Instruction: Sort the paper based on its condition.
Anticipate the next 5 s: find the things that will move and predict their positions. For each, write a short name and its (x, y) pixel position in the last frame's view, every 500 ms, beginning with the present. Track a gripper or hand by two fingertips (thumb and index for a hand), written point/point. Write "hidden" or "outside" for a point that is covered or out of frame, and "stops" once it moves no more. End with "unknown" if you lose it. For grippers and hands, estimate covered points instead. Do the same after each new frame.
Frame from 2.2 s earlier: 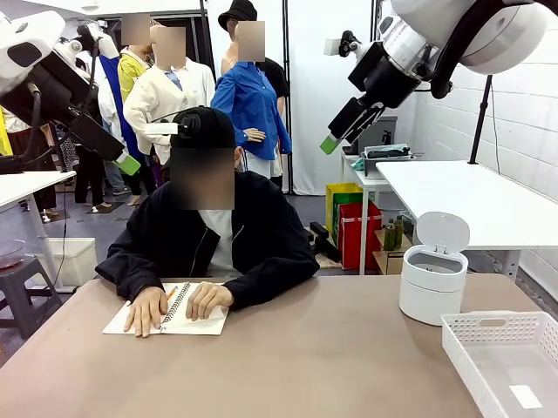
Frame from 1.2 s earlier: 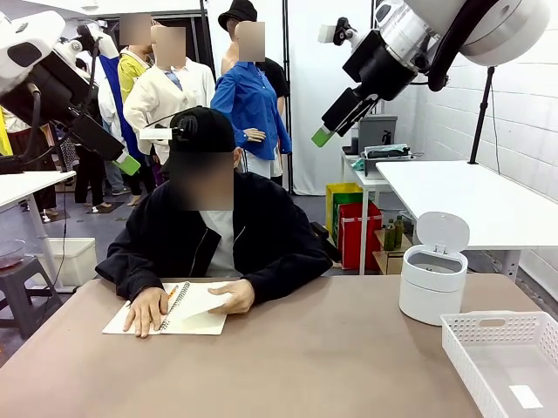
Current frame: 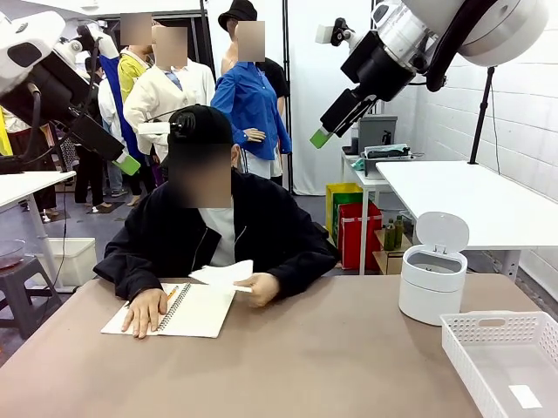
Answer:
white paper sheet: (221, 275) (226, 282) (210, 265) (167, 253) (186, 248) hidden hidden (330, 308) (334, 316) (338, 323) (338, 323)
spiral notebook: (173, 310) (173, 310) (173, 310) (173, 310) (173, 310) (173, 310) (173, 310) (173, 310) (173, 310) (171, 310) (161, 309)
orange pencil: (162, 306) (162, 306) (162, 306) (162, 306) (162, 306) (162, 306) (162, 306) (162, 306) (162, 306) (160, 300) (148, 271)
hand on the left: (163, 313)/(154, 331) (164, 313)/(155, 331) (176, 245)/(187, 272) (164, 246)/(177, 257) (182, 245)/(195, 253) (194, 233)/(208, 248) (167, 251)/(181, 266) (158, 259)/(173, 274) (159, 262)/(169, 277) (160, 265)/(164, 280) (157, 268)/(149, 283)
hand on the right: (235, 283)/(240, 293) (237, 291)/(231, 296) (213, 269)/(215, 280) (193, 253)/(189, 239) (193, 246)/(177, 233) (195, 234)/(185, 245) (248, 253)/(255, 262) (316, 318)/(331, 323) (276, 300)/(280, 310) (238, 287)/(234, 299) (214, 291)/(208, 301)

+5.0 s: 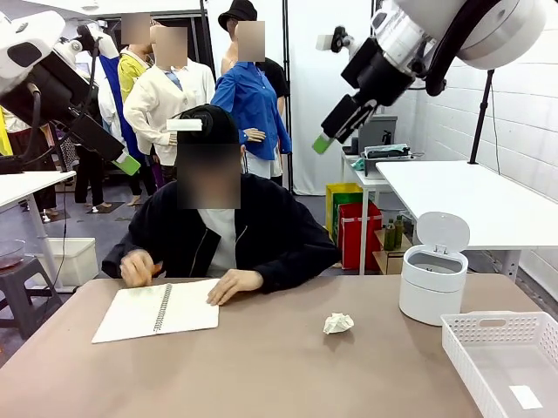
orange pencil: (148, 271) (168, 268) (178, 291) stops
hand on the left: (157, 268)/(149, 283) (174, 266)/(185, 282) (187, 292)/(194, 303) stops
hand on the right: (214, 291)/(208, 301) (200, 288)/(192, 299) (203, 289)/(194, 302) stops
robot's right gripper: (338, 145)/(317, 153) (355, 211)/(327, 221) (354, 261)/(322, 272) (361, 285)/(330, 299) (361, 281)/(330, 295) (364, 292)/(332, 305) (356, 310)/(322, 319) (352, 327)/(317, 336) (351, 328)/(317, 337) (351, 329)/(317, 337) (345, 330)/(324, 335)

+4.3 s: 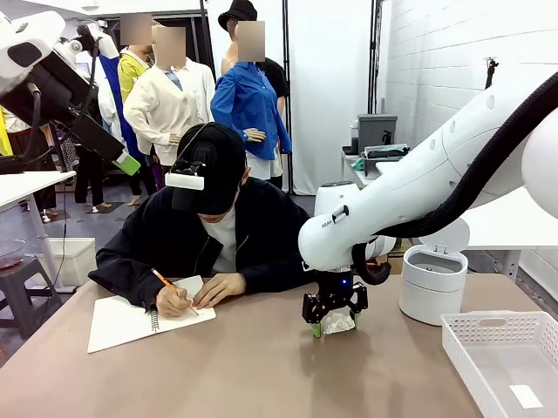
white paper sheet: (338, 323) (338, 319) (338, 315) (364, 291) (395, 262) (427, 232) (439, 239) (439, 241) hidden hidden hidden
white paper sheet: (180, 304) (180, 304) (180, 304) (180, 304) (180, 304) (180, 304) (180, 304) (182, 304) (190, 305) (201, 306) (206, 307)
spiral notebook: (151, 313) (151, 313) (151, 313) (151, 313) (151, 313) (151, 313) (151, 313) (152, 312) (161, 309) (173, 307) (180, 307)
orange pencil: (175, 292) (176, 291) (178, 290) (177, 290) (176, 290) (175, 291) (173, 291) (170, 292) (154, 300) (156, 305) (161, 306)
hand on the left: (185, 293)/(192, 304) (186, 292)/(193, 303) (188, 290)/(194, 302) (187, 290)/(194, 302) (186, 291)/(193, 302) (185, 292)/(192, 303) (183, 292)/(189, 302) (178, 295)/(182, 306) (157, 311)/(152, 323) (157, 313)/(150, 325) (166, 310)/(160, 323)
hand on the right: (202, 290)/(192, 305) (202, 290)/(193, 304) (202, 290)/(193, 304) (202, 290)/(193, 304) (202, 290)/(193, 304) (202, 290)/(192, 305) (202, 290)/(192, 305) (203, 289)/(193, 304) (208, 282)/(200, 303) (195, 302)/(193, 323) (188, 315)/(186, 332)
robot's right gripper: (351, 329)/(317, 337) (348, 329)/(321, 336) (340, 329)/(329, 332) (359, 298)/(356, 299) (392, 251)/(388, 252) (428, 237)/(423, 238) (438, 250)/(434, 251) (440, 251)/(432, 253) (450, 247)/(422, 253) (450, 244)/(411, 250) (440, 245)/(402, 251)

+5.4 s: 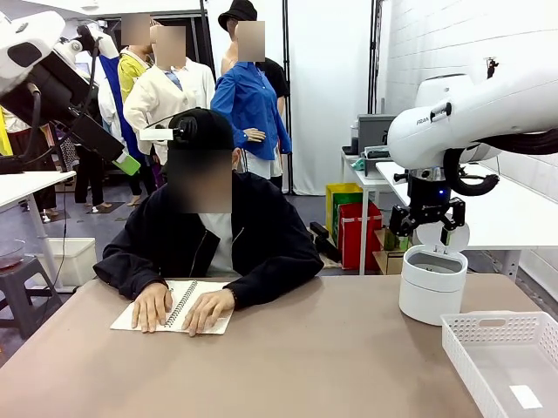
white paper sheet: (206, 307) (206, 307) (206, 307) (207, 306) (207, 302) (220, 285) (234, 280) (219, 261) (198, 242) (185, 247) hidden
hand on the left: (168, 309)/(163, 324) (169, 309)/(163, 324) (169, 310)/(163, 324) (172, 308)/(164, 325) (171, 309)/(163, 325) (169, 309)/(162, 326) (171, 308)/(163, 325) (186, 268)/(183, 286) (196, 231)/(201, 248) (181, 244)/(192, 255) (173, 253)/(183, 265)
hand on the right: (188, 314)/(183, 329) (190, 313)/(185, 328) (195, 300)/(181, 309) (209, 302)/(213, 307) (217, 293)/(224, 301) (235, 285)/(232, 292) (244, 283)/(242, 289) (223, 263)/(221, 274) (200, 244)/(196, 254) (206, 250)/(197, 237) (236, 260)/(235, 256)
robot's right gripper: (443, 245)/(405, 250) (443, 245)/(404, 250) (405, 226)/(369, 229) (362, 187)/(334, 191) (348, 157)/(324, 163) (343, 154)/(319, 161) (337, 154)/(315, 160) (333, 153)/(308, 157) stops

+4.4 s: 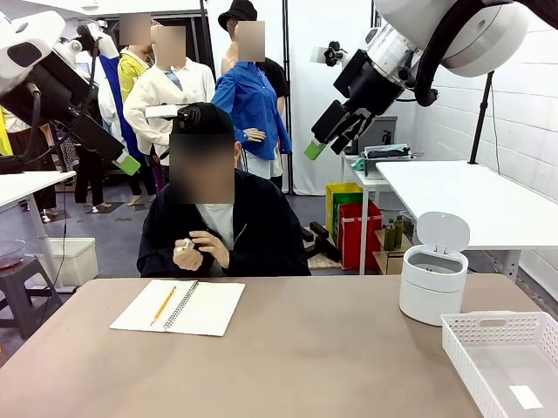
white paper sheet: (185, 247) hidden hidden hidden (344, 325) stops
spiral notebook: (180, 307) (180, 307) (180, 307) (180, 307) (180, 307) (180, 307) (180, 307) (176, 309) (172, 311) (168, 313) (165, 314)
orange pencil: (163, 306) (163, 306) (163, 306) (163, 306) (163, 306) (163, 306) (163, 306) (160, 282) (156, 259) (153, 236) (164, 260)
hand on the left: (182, 242)/(194, 253) (175, 251)/(185, 263) (167, 260)/(176, 274) (160, 268)/(167, 285) (162, 270)/(170, 287) (163, 270)/(173, 287) (162, 270)/(170, 286) (159, 256)/(170, 273) (156, 242)/(170, 259) (153, 228)/(170, 246) (168, 255)/(181, 270)
hand on the right: (200, 248)/(189, 233) (230, 258)/(227, 253) (260, 269)/(265, 272) (289, 279)/(303, 291) (311, 327)/(330, 332) (243, 288)/(239, 301) (242, 287)/(237, 300) (233, 290)/(231, 301) (223, 293)/(224, 302) (214, 296)/(218, 304) (217, 298)/(218, 313)
robot's right gripper: (333, 153)/(308, 157) (333, 153)/(308, 157) (333, 153)/(308, 157) (333, 153)/(308, 157) (333, 153)/(308, 157) (333, 153)/(308, 157) (333, 153)/(308, 157) (333, 153)/(308, 157) (324, 184)/(298, 187) (335, 241)/(307, 250) (353, 278)/(322, 290)

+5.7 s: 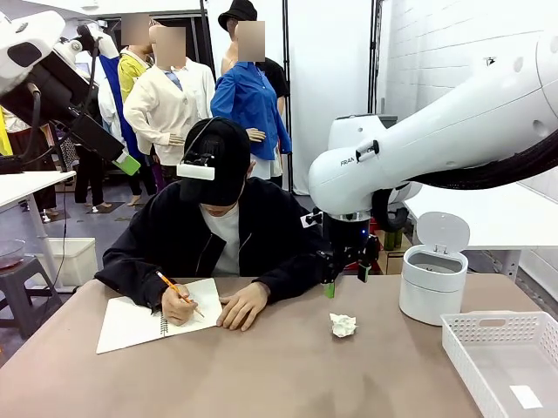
white paper sheet: (343, 326) (343, 326) (343, 326) (343, 326) (342, 325) (342, 325) (343, 325) (348, 329) (359, 338) (371, 347) (378, 353)
orange pencil: (180, 294) (185, 294) (189, 295) (192, 296) (191, 296) (190, 296) (188, 296) (185, 296) (182, 297) (179, 297) (177, 297)
hand on the left: (187, 293)/(196, 305) (192, 294)/(202, 304) (197, 295)/(206, 305) (201, 295)/(207, 306) (200, 295)/(206, 305) (199, 295)/(205, 305) (196, 295)/(203, 306) (193, 296)/(200, 307) (189, 296)/(196, 308) (185, 297)/(192, 309) (184, 297)/(191, 309)
hand on the right: (220, 300)/(218, 325) (220, 297)/(215, 316) stops
robot's right gripper: (361, 283)/(329, 297) (359, 299)/(328, 312) (362, 311)/(332, 324) (363, 326)/(331, 338) (354, 321)/(322, 332) (354, 322)/(322, 332) (353, 323)/(324, 332) (350, 326)/(336, 331) (361, 300)/(345, 305) (366, 278)/(350, 282) (383, 319)/(358, 329)

